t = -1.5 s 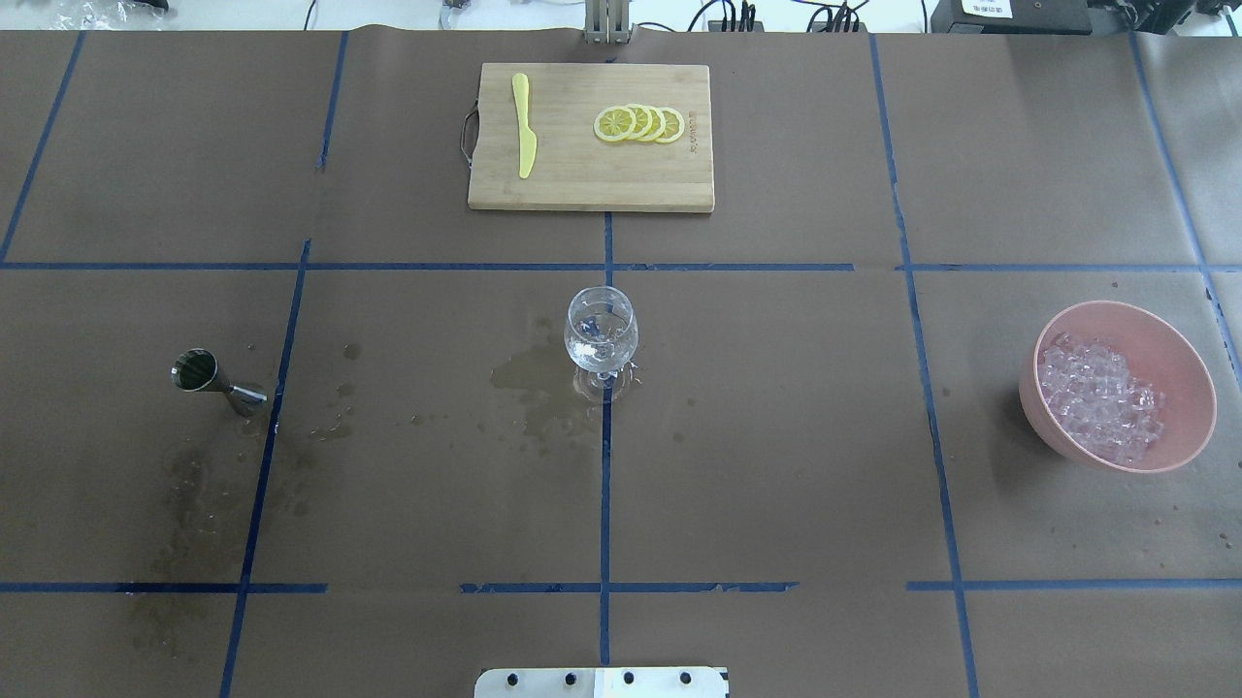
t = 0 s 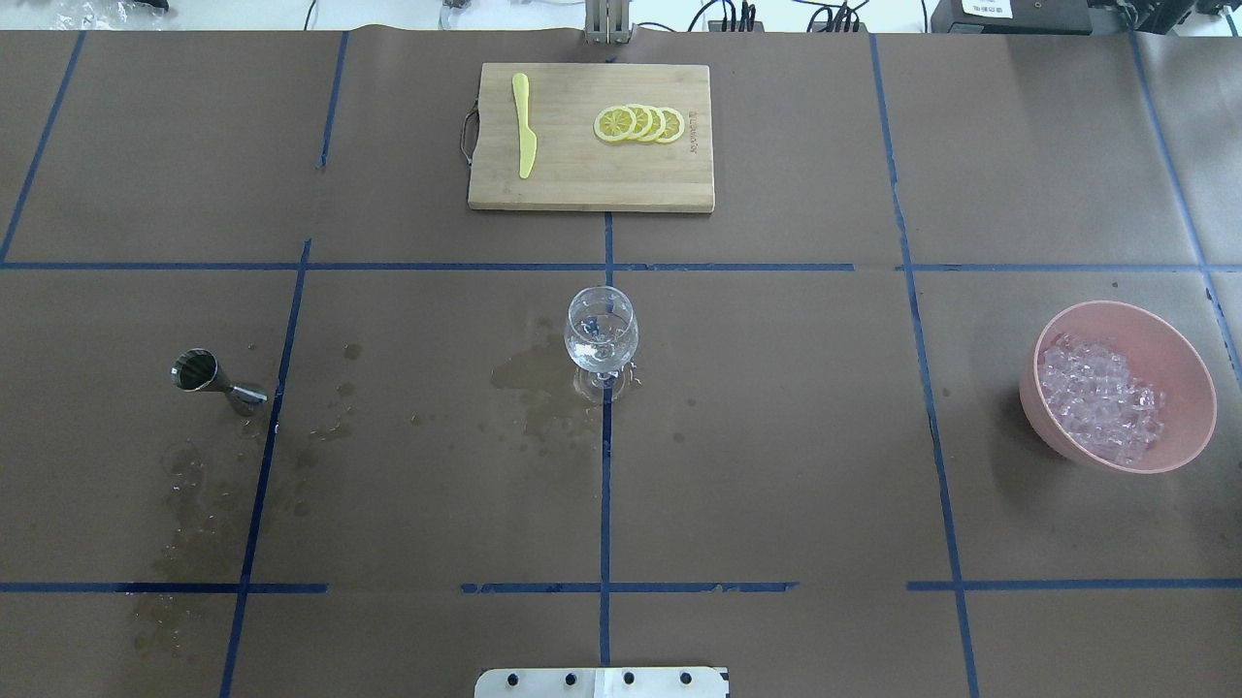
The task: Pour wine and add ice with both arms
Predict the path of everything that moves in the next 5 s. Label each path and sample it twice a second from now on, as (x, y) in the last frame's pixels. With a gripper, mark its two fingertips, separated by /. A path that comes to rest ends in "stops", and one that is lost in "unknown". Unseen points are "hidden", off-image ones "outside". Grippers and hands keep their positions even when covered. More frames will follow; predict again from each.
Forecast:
robot's left gripper: outside outside/(69, 357) (88, 444)/(170, 430) (137, 448)/(213, 436) (166, 425)/(239, 414) (188, 418)/(259, 408) (193, 405)/(259, 396) (187, 390)/(248, 381) (205, 385)/(264, 377) (209, 378)/(265, 369) (208, 372)/(253, 364)
robot's right gripper: outside outside outside outside outside outside (1240, 196)/outside stops

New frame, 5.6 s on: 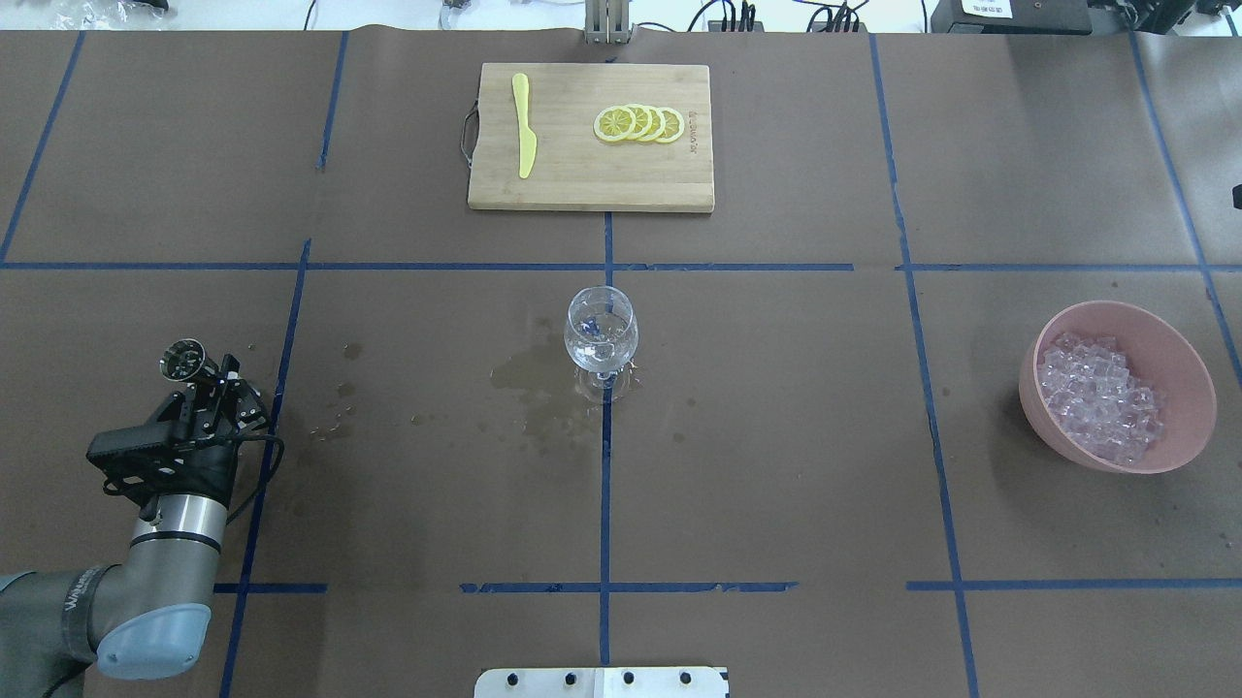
steel jigger: (212, 380) (224, 341) (236, 301) (248, 262) (297, 245) (347, 229) (428, 240) (482, 270) (508, 283) stops
robot's left gripper: (216, 361)/(233, 358) (193, 315)/(211, 312) (223, 275)/(242, 272) (256, 245)/(276, 243) (295, 224)/(316, 223) (375, 211)/(396, 212) (439, 230)/(460, 233) (489, 264)/(510, 268) (508, 268)/(529, 275) (502, 255)/(520, 265) (501, 248)/(516, 260)

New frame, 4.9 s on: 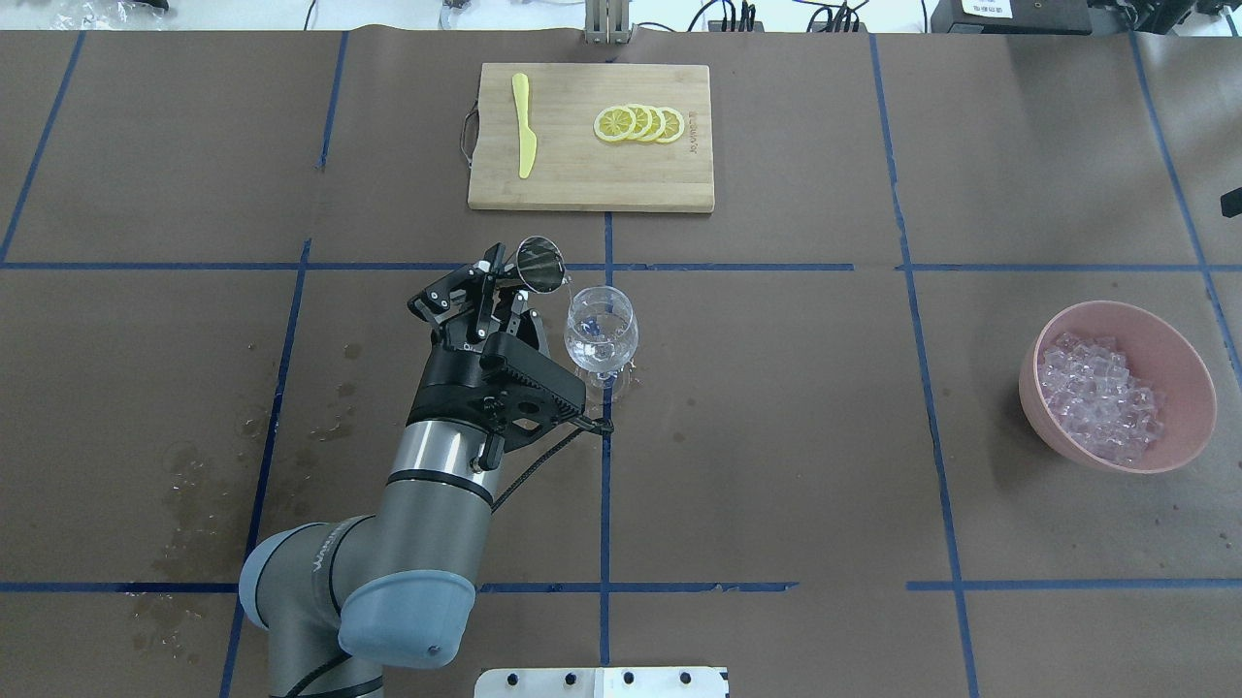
steel jigger: (508, 275) (515, 273) (520, 271) (519, 271) (514, 269) (512, 268) (509, 266) (487, 259) (450, 262) (362, 280) (224, 300)
robot's left gripper: (500, 248)/(517, 260) (513, 247)/(527, 260) (513, 240)/(523, 254) (514, 237)/(521, 252) (511, 233)/(515, 248) (510, 233)/(511, 248) (508, 230)/(511, 245) (478, 224)/(489, 239) (454, 224)/(474, 236) (374, 248)/(395, 258) (220, 273)/(243, 282)
robot's right gripper: (1223, 210)/outside (1218, 214)/outside (1217, 214)/outside (1217, 215)/outside (1217, 215)/outside (1217, 217)/outside (1212, 219)/outside (1165, 233)/(1240, 247) (1128, 268)/(1204, 277) (1115, 277)/(1191, 286) (1111, 283)/(1186, 291)

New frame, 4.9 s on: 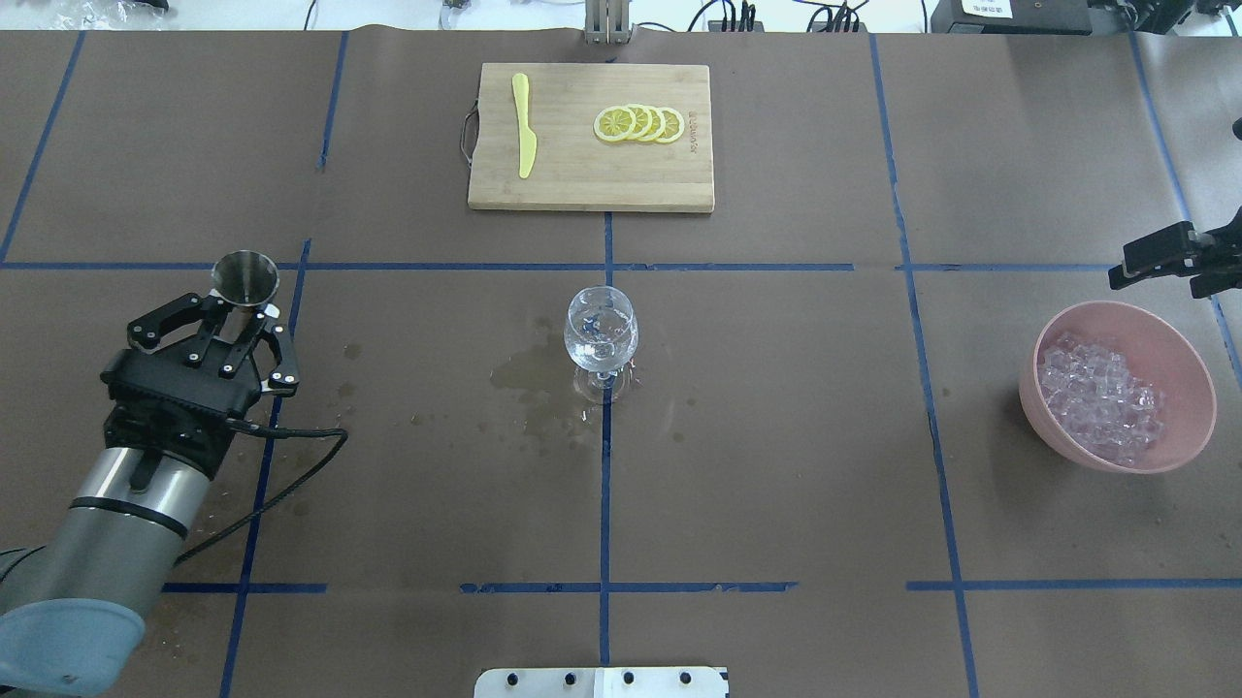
steel jigger: (245, 301) (126, 294) (115, 289) (115, 289) (116, 290) (117, 291) (124, 300) (131, 310) (164, 341) (193, 364) (201, 369)
clear ice cube: (1094, 390) (1094, 390) (1094, 390) (1094, 390) (1094, 390) (1095, 388) (1108, 371) (1115, 355) (1112, 341) (1111, 334) (1113, 331)
robot's left gripper: (245, 272)/(267, 280) (137, 264)/(162, 272) (129, 260)/(153, 268) (130, 261)/(154, 268) (130, 261)/(155, 268) (132, 263)/(157, 270) (139, 269)/(163, 276) (145, 290)/(167, 295) (177, 324)/(197, 327) (207, 350)/(225, 352) (210, 351)/(228, 352)
robot's right gripper: (1111, 282)/(1186, 290) (1104, 315)/(1181, 319) (1083, 363)/(1161, 365) (1076, 387)/(1146, 387) (1076, 389)/(1137, 389) (1081, 390)/(1125, 390) (1100, 376)/(1120, 377) (1107, 348)/(1127, 348) (1099, 337)/(1119, 337) (1108, 325)/(1127, 326) (1108, 323)/(1128, 324)

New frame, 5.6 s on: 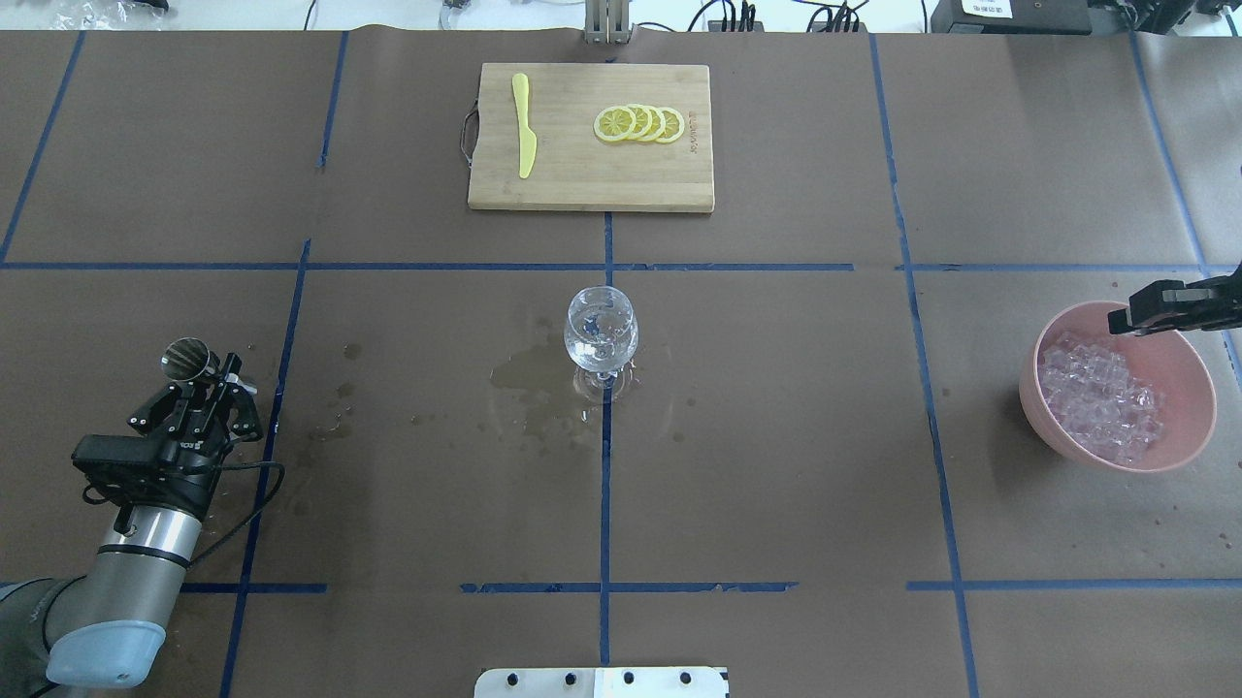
clear ice cube: (1116, 328) (1117, 328) (1117, 327) (1111, 323) (1099, 314) (1092, 312) (1084, 307) (1067, 301) (1008, 293) (913, 293) (806, 296)
robot's left gripper: (219, 356)/(237, 357) (226, 357)/(243, 358) (225, 357)/(245, 359) (216, 359)/(254, 362) (212, 365)/(264, 370) (198, 373)/(272, 380) (191, 384)/(265, 393) (188, 403)/(259, 416) (164, 437)/(233, 454) (127, 504)/(197, 519) (100, 532)/(172, 546)
robot's right gripper: (1109, 324)/(1128, 325) (1110, 324)/(1129, 325) (1110, 324)/(1130, 325) (1105, 320)/(1124, 321) (1091, 309)/(1110, 310) (1085, 309)/(1104, 310) (1080, 306)/(1099, 307) (1061, 297)/(1079, 298) (1005, 285)/(1023, 286) (904, 287)/(923, 289) (789, 282)/(809, 285)

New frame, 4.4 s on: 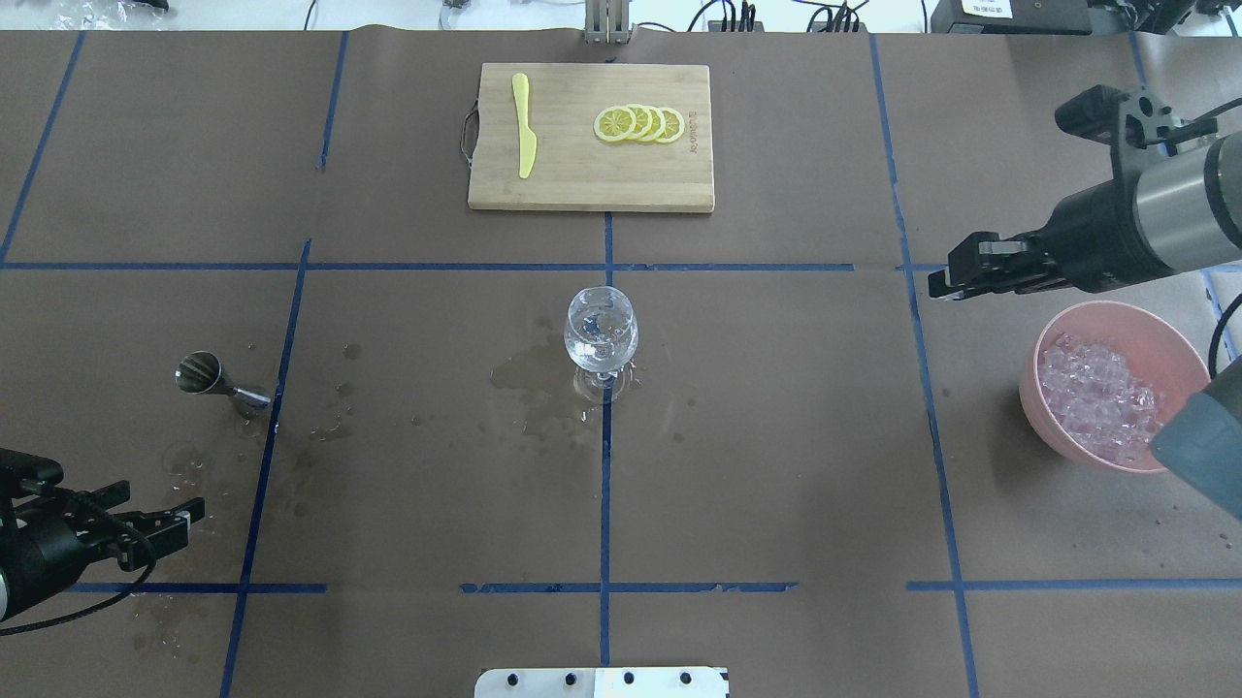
clear ice cube: (939, 293) (832, 295) (720, 303) (649, 318) (627, 323) (615, 323) (603, 322) (602, 335) stops
robot's left gripper: (133, 487)/(203, 504) (105, 531)/(177, 545) (75, 514)/(149, 529) (22, 454)/(102, 478) outside/(24, 407) outside outside outside outside outside outside
robot's right gripper: (932, 286)/(950, 288) (816, 279)/(837, 282) (690, 298)/(712, 302) (642, 313)/(664, 316) (616, 321)/(638, 323) (594, 312)/(616, 314) (589, 304)/(618, 308) (580, 275)/(664, 286) (700, 210)/(781, 225) (879, 192)/(954, 187) (1036, 189)/(1111, 166)

